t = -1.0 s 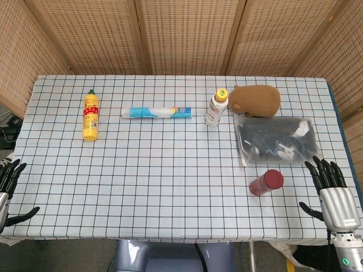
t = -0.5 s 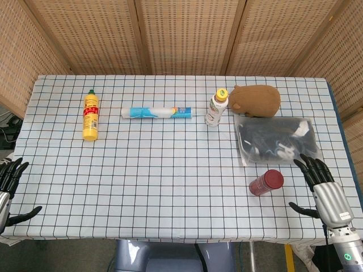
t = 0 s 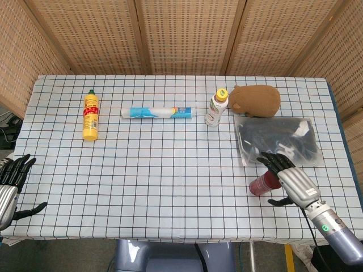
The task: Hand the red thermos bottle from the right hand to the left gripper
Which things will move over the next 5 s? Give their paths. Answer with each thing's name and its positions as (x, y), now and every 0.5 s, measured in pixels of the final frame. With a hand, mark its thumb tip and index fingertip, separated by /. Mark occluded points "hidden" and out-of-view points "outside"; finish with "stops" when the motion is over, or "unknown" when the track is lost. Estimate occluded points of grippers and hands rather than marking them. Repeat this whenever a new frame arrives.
red thermos bottle: (266, 182) (266, 182) (265, 182) (251, 175) (220, 165) (190, 164) (180, 164) (179, 166) (180, 168) (179, 166) (177, 164)
left robot hand: (47, 203)/(36, 159) (47, 202)/(36, 157) (48, 201)/(38, 157) (68, 200)/(63, 156) (130, 194)/(134, 148) (170, 189)/(174, 143) (181, 189)/(183, 146) (186, 188)/(187, 151) (190, 182)/(186, 157) (189, 180)/(185, 157) (185, 178)/(182, 156)
right robot hand: (268, 201)/(257, 159) (265, 194)/(257, 169) (260, 189)/(259, 176) (245, 182)/(246, 172) (213, 173)/(212, 162) (182, 173)/(180, 161) (172, 173)/(169, 162) (169, 175)/(167, 163) (170, 175)/(166, 157) (176, 172)/(158, 130) (200, 158)/(180, 110)

